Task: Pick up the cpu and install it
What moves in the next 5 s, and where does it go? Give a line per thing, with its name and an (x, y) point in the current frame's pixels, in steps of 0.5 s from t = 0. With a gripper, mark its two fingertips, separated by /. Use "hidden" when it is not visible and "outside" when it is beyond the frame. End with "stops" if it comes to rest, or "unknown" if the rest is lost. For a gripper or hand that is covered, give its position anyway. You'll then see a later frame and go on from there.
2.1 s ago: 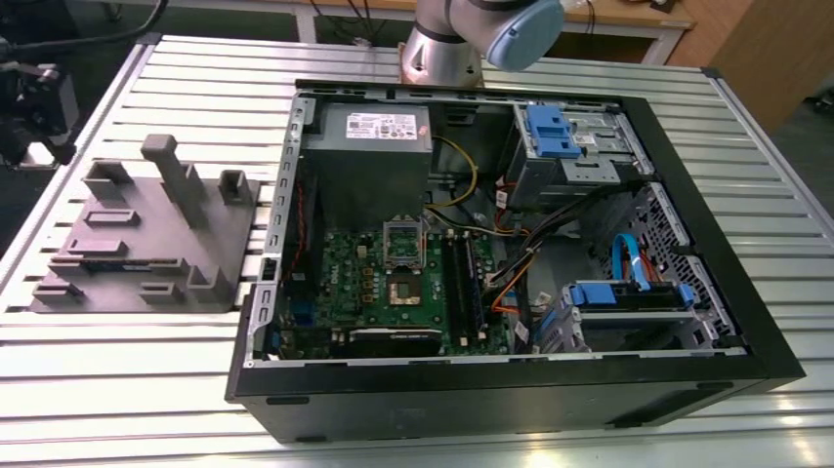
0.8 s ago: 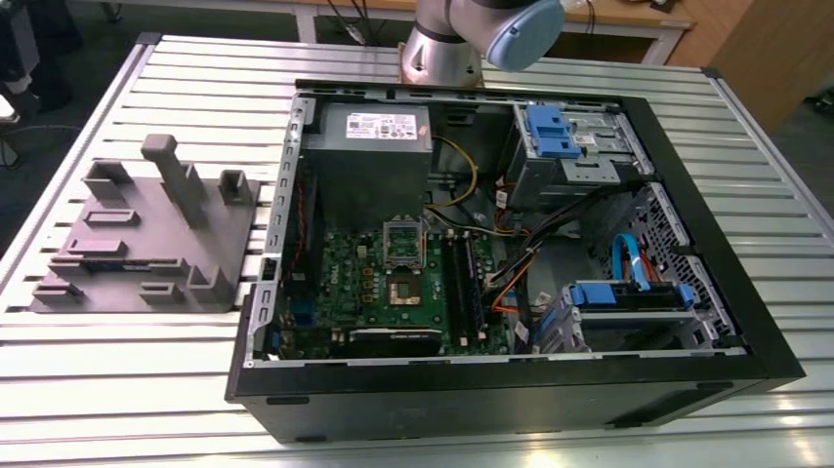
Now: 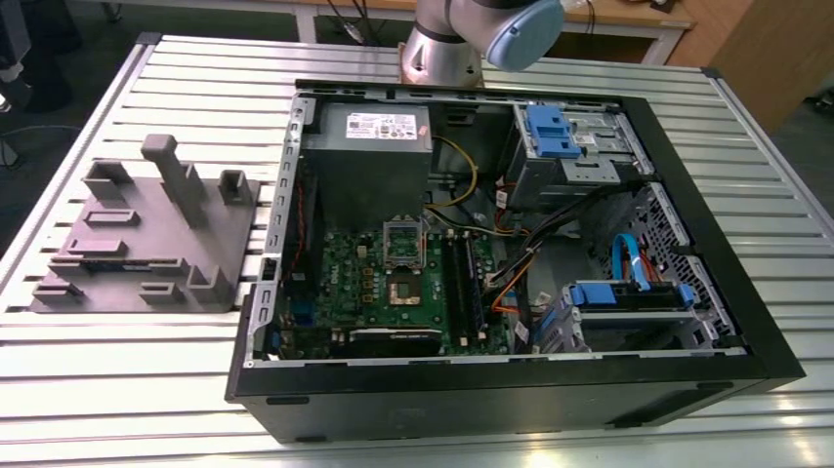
gripper: (27, 111)/outside (29, 111)/outside (32, 111)/outside (35, 111)/outside (37, 111)/outside (39, 111)/outside (41, 111)/outside stops

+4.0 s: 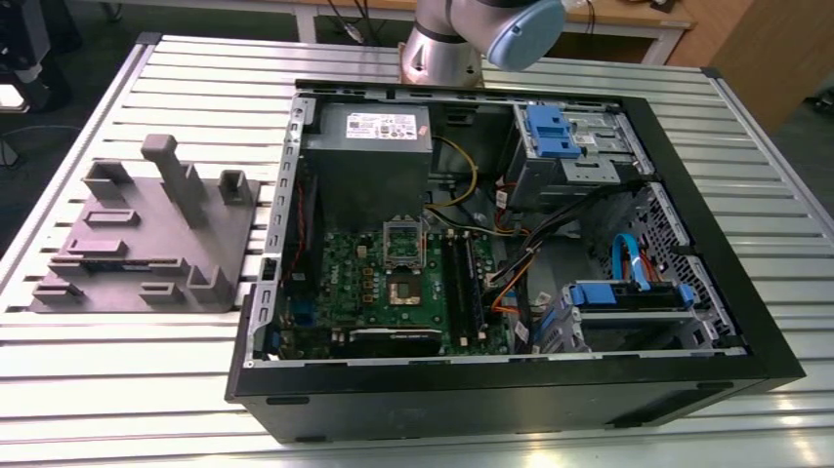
square silver CPU chip: (7, 99) (8, 99) (9, 99) (10, 99) (11, 99) (13, 99) (14, 99) (17, 99) (19, 99) (23, 99) (26, 99)
gripper: (44, 111)/outside (46, 111)/(1, 111) (46, 111)/(1, 111) (47, 111)/(1, 111) (48, 111)/(2, 111) (50, 111)/(5, 111) (51, 111)/(6, 111) (54, 111)/(9, 111) (56, 111)/(11, 111) stops

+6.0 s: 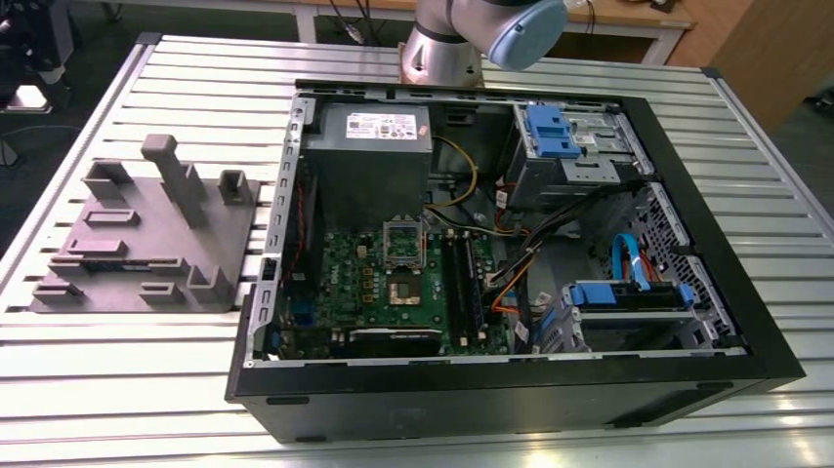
square silver CPU chip: (29, 99) (31, 99) (33, 99) (35, 100) (39, 100) (41, 100) (43, 100) (46, 100) (48, 100) (52, 100) (56, 100)
gripper: (65, 111)/(20, 112) (66, 111)/(21, 112) (68, 111)/(23, 112) (72, 111)/(27, 112) (75, 112)/(30, 112) (77, 112)/(32, 112) (78, 112)/(33, 112) (81, 112)/(37, 112) (84, 112)/(39, 112) stops

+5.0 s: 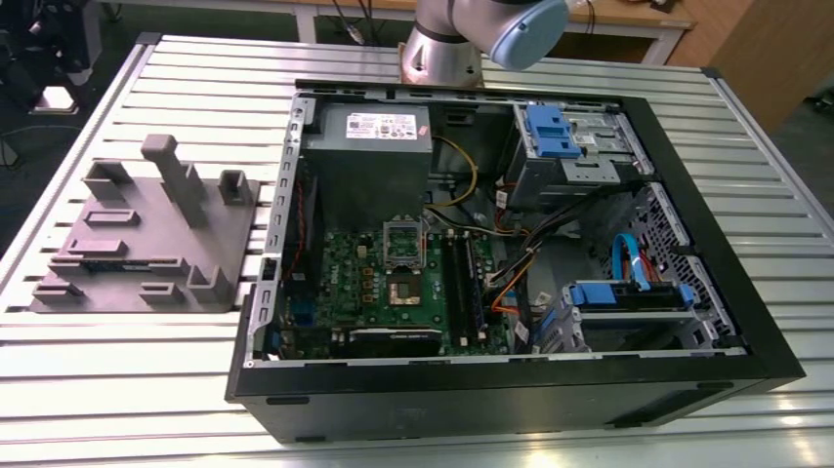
square silver CPU chip: (56, 100) (61, 100) (67, 101) (72, 101) (76, 101) (80, 101) (84, 101) (87, 101) (93, 102) (106, 102) (120, 103)
gripper: (90, 112)/(46, 112) (96, 112)/(51, 112) (102, 112)/(58, 112) (107, 112)/(62, 112) (111, 112)/(66, 112) (114, 112)/(70, 112) (118, 112)/(73, 113) (121, 112)/(77, 113) (125, 112)/(81, 113) (135, 113)/(91, 113) (153, 113)/(109, 113)

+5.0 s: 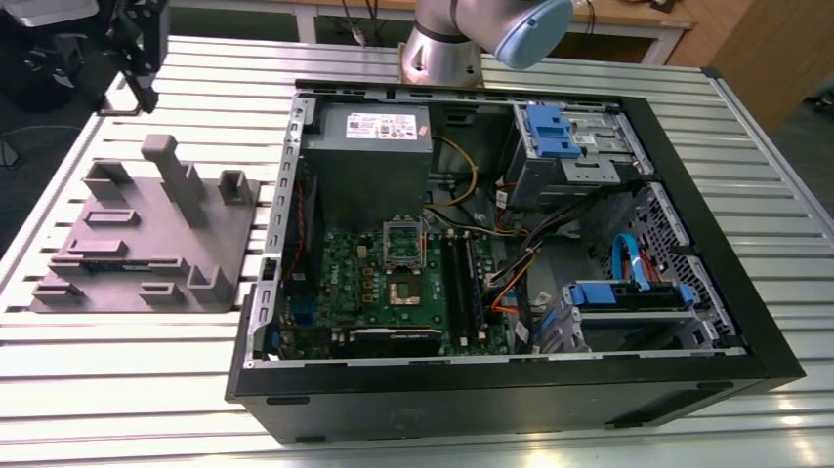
square silver CPU chip: (120, 103) (137, 104) (154, 106) (172, 108) (189, 109) (212, 112) (234, 115) (257, 118) (280, 122) (303, 125) (309, 135)
gripper: (153, 113)/(109, 113) (173, 114)/(129, 114) (191, 115)/(149, 115) (206, 116)/(164, 117) (218, 118)/(175, 118) (233, 120)/(191, 120) (258, 123)/(217, 123) (283, 127)/(243, 127) (308, 130)/(268, 130) (330, 133)/(290, 134) (335, 143)/(296, 143)

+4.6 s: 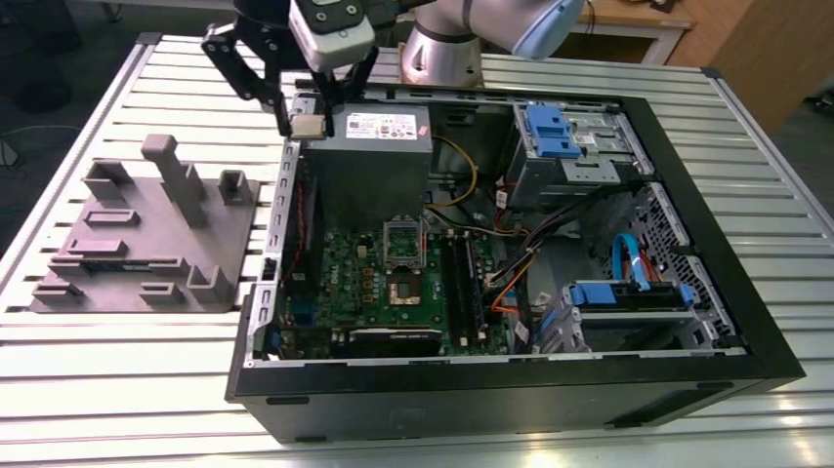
square silver CPU chip: (308, 126) (310, 137) (313, 144) (320, 147) (331, 149) (342, 151) (349, 157) (357, 162) (373, 164) (395, 166) (416, 171)
gripper: (332, 135)/(292, 135) (335, 145)/(296, 145) (337, 153)/(297, 154) (339, 154)/(299, 155) (358, 156)/(318, 156) (369, 158)/(330, 159) (371, 164)/(332, 164) (379, 170)/(340, 170) (397, 172)/(359, 172) (420, 174)/(382, 174) (439, 175)/(402, 175)

